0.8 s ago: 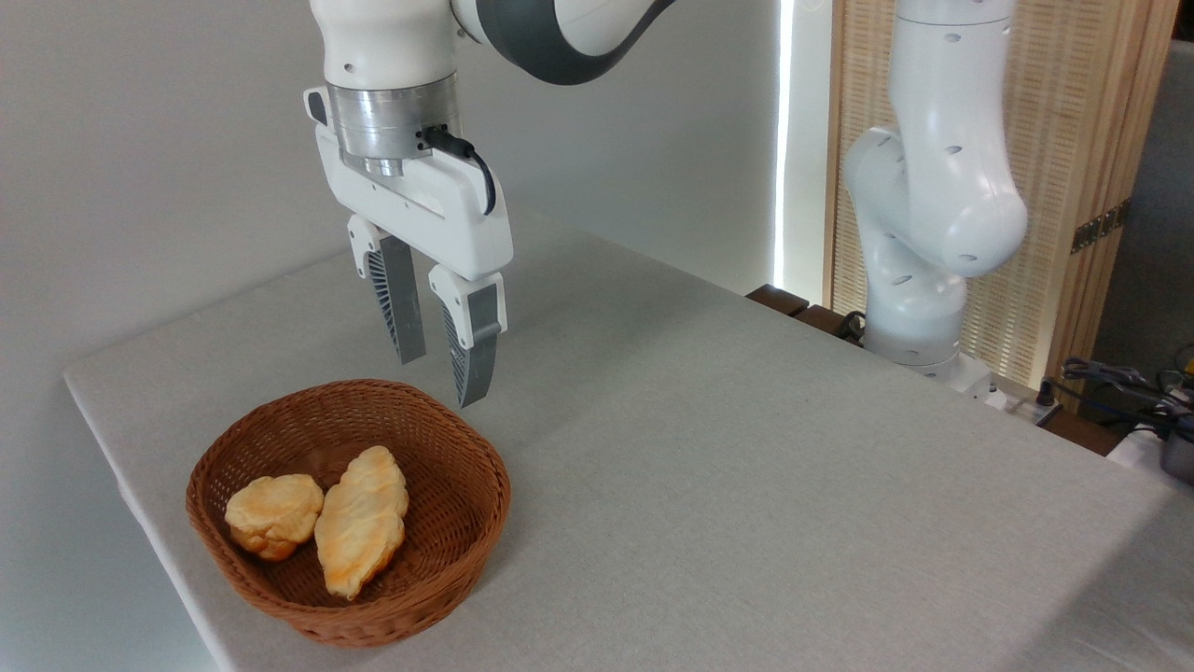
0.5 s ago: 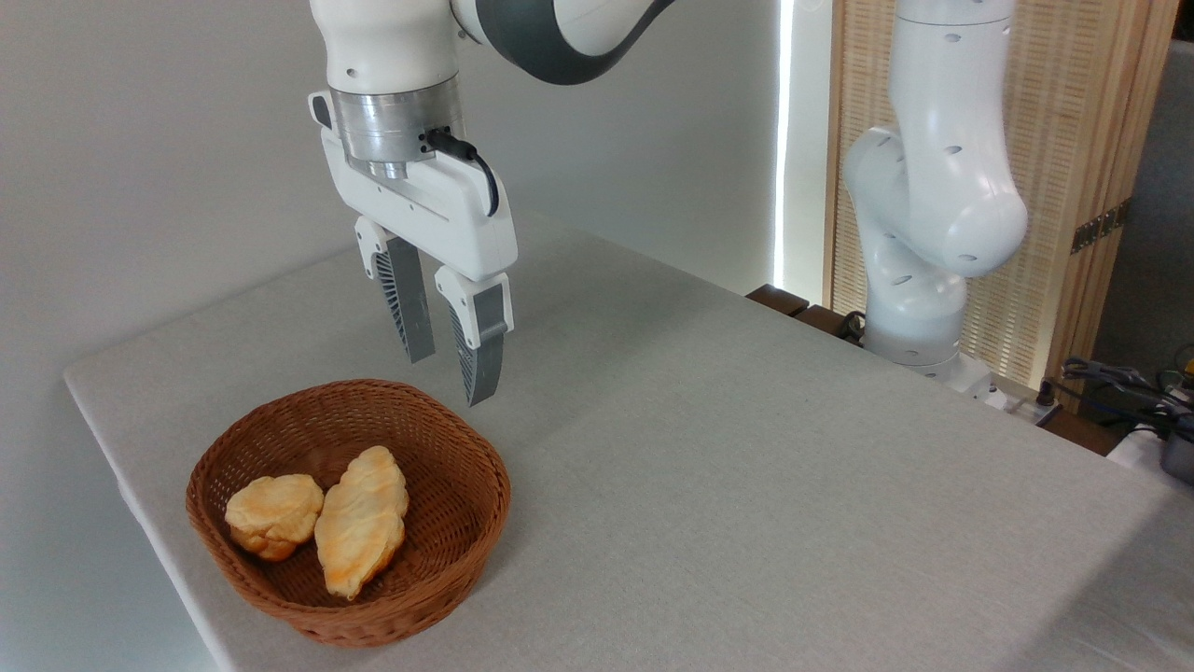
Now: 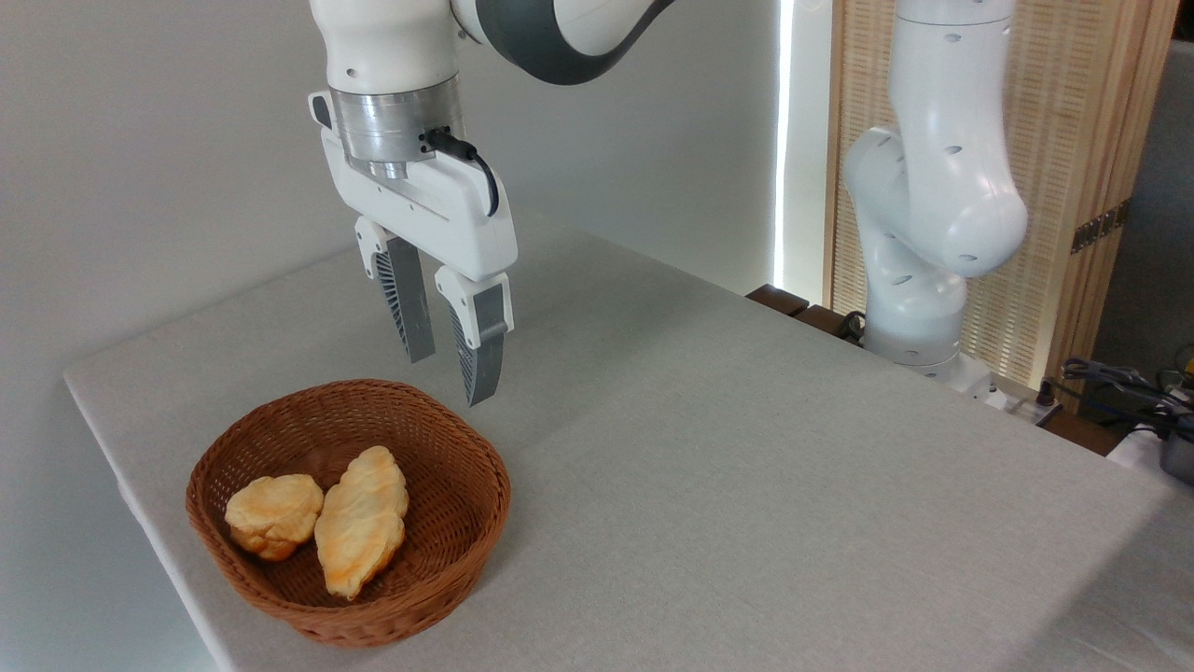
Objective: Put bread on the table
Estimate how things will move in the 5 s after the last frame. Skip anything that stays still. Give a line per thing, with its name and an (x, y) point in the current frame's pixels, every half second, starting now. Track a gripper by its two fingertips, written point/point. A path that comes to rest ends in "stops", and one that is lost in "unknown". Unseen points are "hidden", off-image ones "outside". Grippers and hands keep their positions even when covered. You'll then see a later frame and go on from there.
long golden croissant bread: (362, 521) (362, 521) (362, 521) (362, 521) (362, 521) (362, 521) (361, 519) (360, 517) (353, 511) (356, 460) (395, 399)
white gripper with gray fingers: (422, 360)/(478, 401) (410, 365)/(465, 409) (398, 370)/(453, 417) (386, 375)/(440, 426) (338, 433)/(412, 470) (335, 475)/(405, 508) (336, 485)/(405, 519) (338, 487)/(407, 523) (345, 481)/(388, 505) (351, 429)/(391, 449) (395, 367)/(432, 389)

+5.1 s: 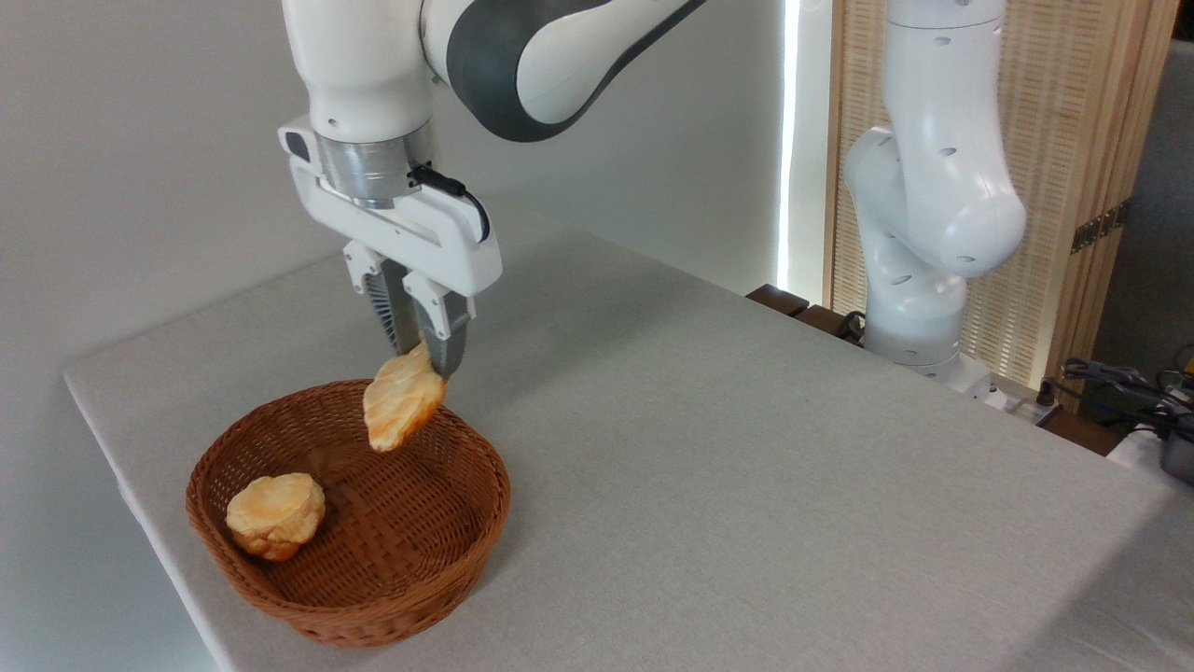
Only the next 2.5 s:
long golden croissant bread: (407, 390) (480, 377) (509, 375) (524, 401) stops
white gripper with gray fingers: (409, 357)/(444, 379) (487, 351)/(517, 373) (518, 357)/(543, 378) (521, 349)/(556, 385) (483, 326)/(524, 367) (443, 340)/(487, 385)

